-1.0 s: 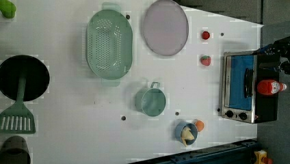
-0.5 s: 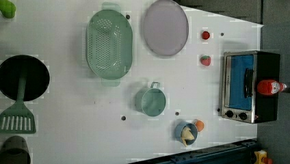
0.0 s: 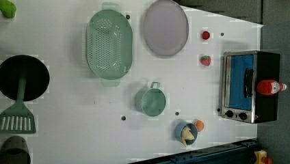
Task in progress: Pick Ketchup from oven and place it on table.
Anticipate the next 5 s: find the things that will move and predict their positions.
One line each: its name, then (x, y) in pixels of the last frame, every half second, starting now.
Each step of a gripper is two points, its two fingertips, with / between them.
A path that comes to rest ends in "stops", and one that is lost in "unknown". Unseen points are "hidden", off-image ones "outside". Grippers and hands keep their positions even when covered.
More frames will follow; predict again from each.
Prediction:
red ketchup bottle: (271, 87) (271, 87) (271, 87) (271, 88) (273, 88) (279, 81) (286, 75) (276, 71) (246, 72) (226, 76) (211, 81)
robot gripper: outside outside outside (278, 78)/(277, 98) (275, 79)/(275, 101) outside outside outside (227, 62)/(241, 78) (218, 65)/(231, 81) (205, 70)/(217, 85)

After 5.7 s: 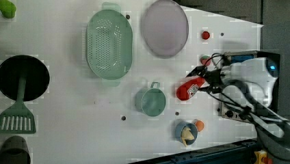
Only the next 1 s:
robot gripper: (186, 76)/(198, 90) (234, 49)/(243, 68) outside

